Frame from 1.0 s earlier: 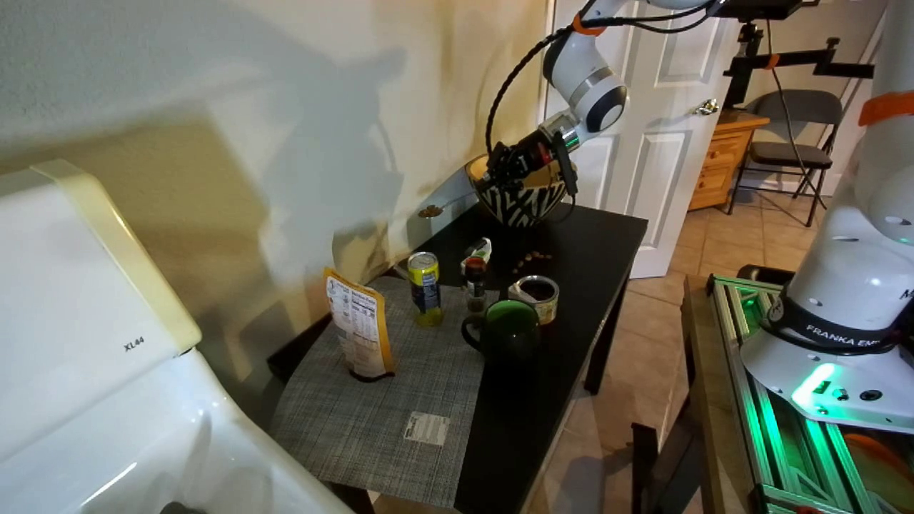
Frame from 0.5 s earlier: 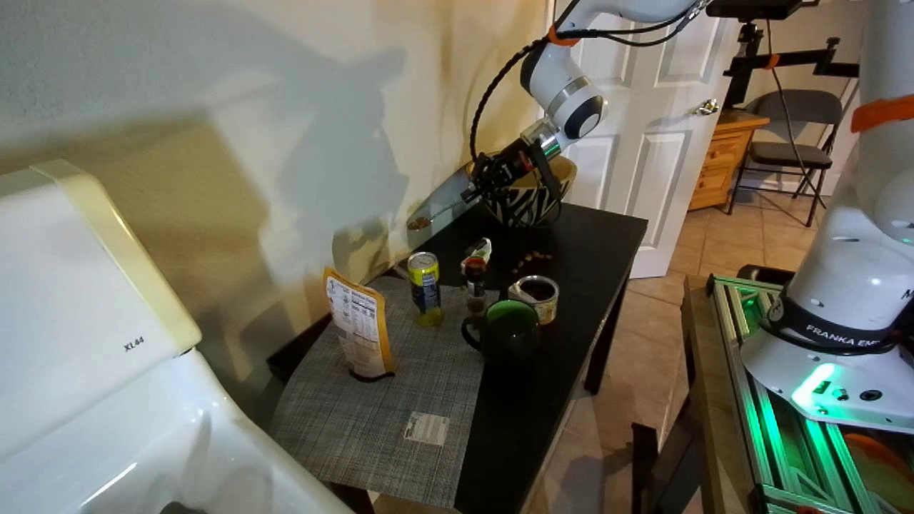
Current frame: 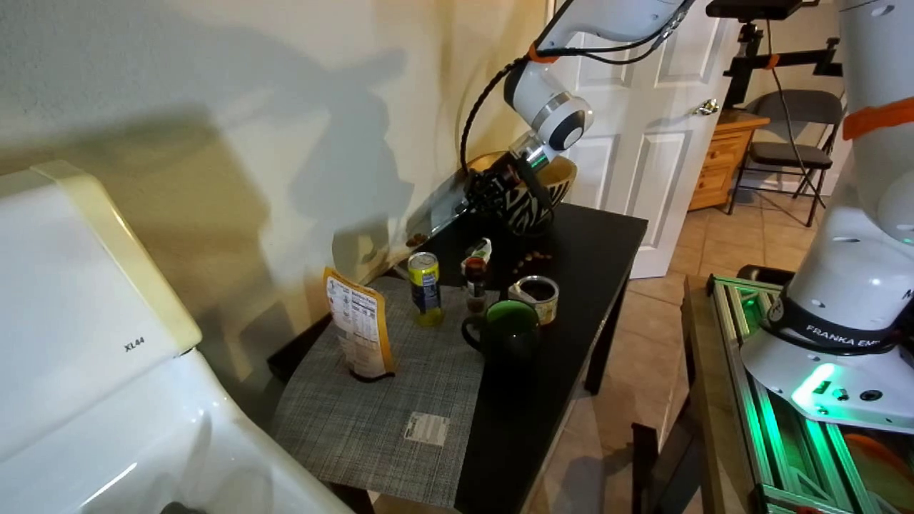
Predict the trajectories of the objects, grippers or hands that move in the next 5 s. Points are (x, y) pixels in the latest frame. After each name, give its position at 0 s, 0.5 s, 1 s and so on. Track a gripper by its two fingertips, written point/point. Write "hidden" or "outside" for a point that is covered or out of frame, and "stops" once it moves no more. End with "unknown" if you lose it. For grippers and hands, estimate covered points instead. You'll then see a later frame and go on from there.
metal spoon: (436, 227) (430, 240) (428, 241) (427, 243) (430, 243) (434, 240) (437, 238) (450, 222) (467, 201) (490, 207) (507, 215)
spoonful of brown nuts: (416, 240) (405, 256) (403, 258) (401, 266) stops
gripper: (460, 216)/(458, 214) (455, 227)/(453, 225) (454, 228)/(452, 226) (450, 238)/(448, 236) (447, 234)/(445, 233) (443, 226)/(441, 225) (455, 228)/(454, 228) (451, 205)/(450, 206) (478, 176)/(477, 176) (513, 186)/(512, 185) (522, 191)/(522, 191)

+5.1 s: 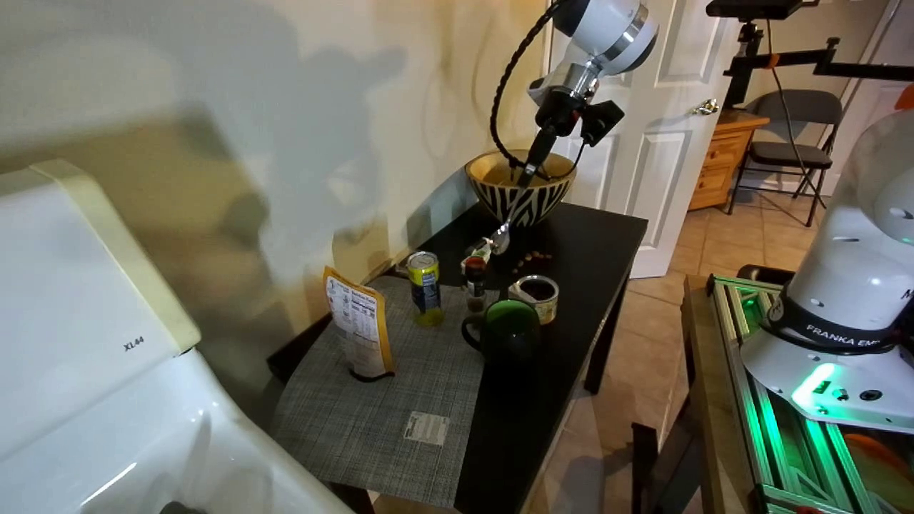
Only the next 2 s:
metal spoon: (508, 216) (508, 234) (496, 258) (511, 280) (513, 298)
gripper: (523, 189)/(523, 189) (516, 206)/(517, 205) (503, 228)/(504, 228) (514, 248)/(515, 248) (509, 252)/(517, 256)

